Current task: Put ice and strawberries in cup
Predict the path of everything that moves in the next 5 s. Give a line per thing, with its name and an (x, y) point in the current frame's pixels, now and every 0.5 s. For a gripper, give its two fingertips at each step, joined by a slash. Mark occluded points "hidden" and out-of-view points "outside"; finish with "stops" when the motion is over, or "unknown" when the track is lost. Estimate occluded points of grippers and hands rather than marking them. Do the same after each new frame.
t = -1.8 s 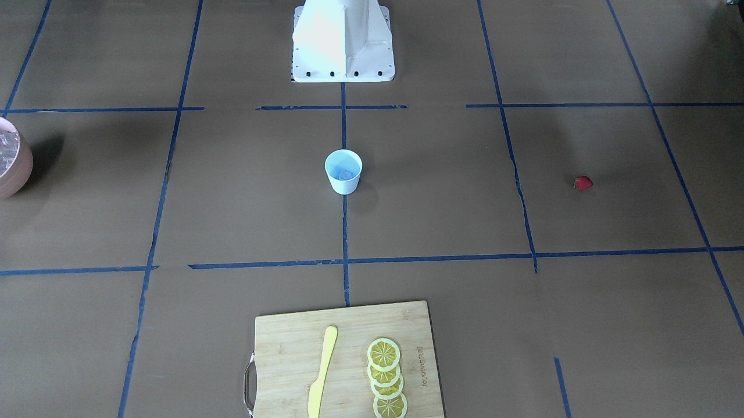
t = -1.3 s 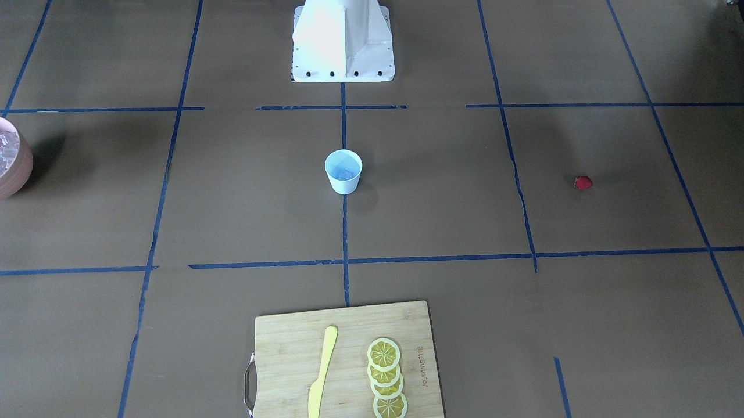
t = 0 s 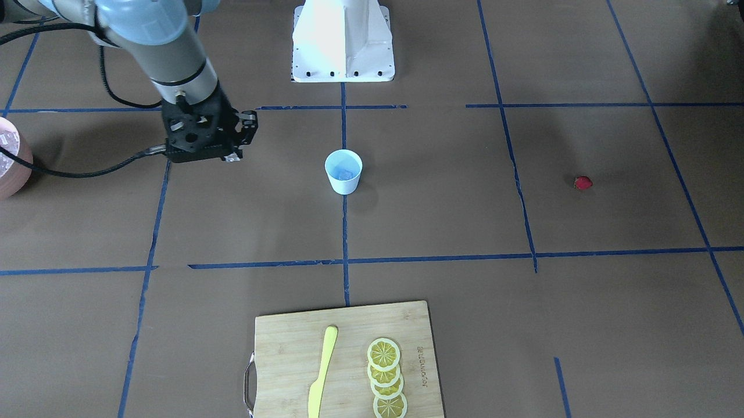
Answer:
clear ice cube: (231, 157) (281, 159) (330, 161) (342, 165) (343, 169) stops
left black gripper: (239, 157)/(224, 159) (287, 159)/(272, 161) (335, 162)/(320, 163) (349, 161)/(333, 162) (343, 161)/(321, 163) (321, 162)/(286, 166) (299, 164)/(251, 169) (274, 165)/(217, 172) (243, 167)/(185, 175) (221, 169)/(161, 176) (220, 169)/(161, 176)
right black gripper: outside outside outside outside outside outside outside (615, 173)/(659, 173) (588, 176)/(630, 175) (570, 180)/(609, 177) (571, 183)/(609, 179)

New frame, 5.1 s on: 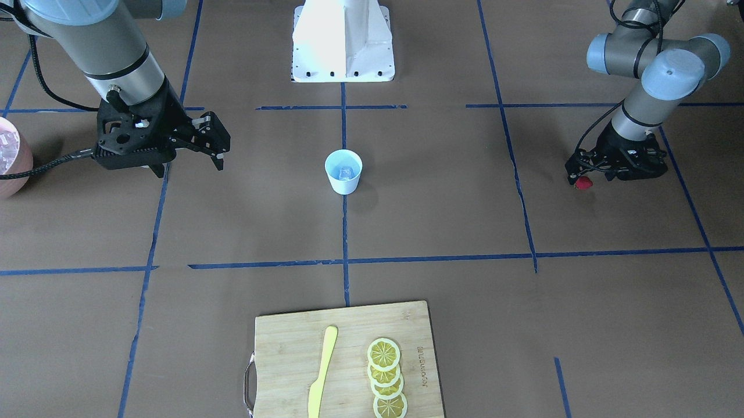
red strawberry: (582, 182) (582, 182) (582, 182) (583, 182) (583, 181) (576, 175) (540, 164) (458, 147) (417, 152) (377, 158) (344, 164)
left black gripper: (220, 170)/(160, 176) (219, 170)/(160, 177) (219, 170)/(160, 177) (219, 170)/(159, 177) (219, 170)/(159, 177) (211, 170)/(151, 176) (167, 172)/(104, 180) (72, 178)/(6, 189) outside outside outside
right black gripper: (571, 183)/(609, 179) (571, 185)/(606, 181) (571, 186)/(603, 182) (572, 186)/(599, 183) (574, 184)/(595, 182) (568, 178)/(585, 176) (530, 168)/(548, 165) (449, 152)/(467, 149) (408, 155)/(426, 153) (369, 160)/(386, 158) (336, 163)/(352, 162)

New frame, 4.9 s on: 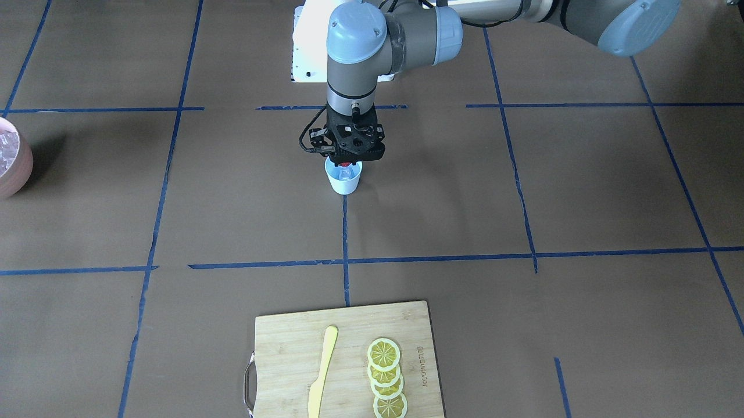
right black gripper: (337, 164)/(352, 163) (329, 162)/(354, 160) (344, 162)/(377, 160) (410, 165)/(446, 161) (511, 182)/(554, 182) (623, 173)/(668, 173) (694, 164)/(739, 161) outside outside outside outside

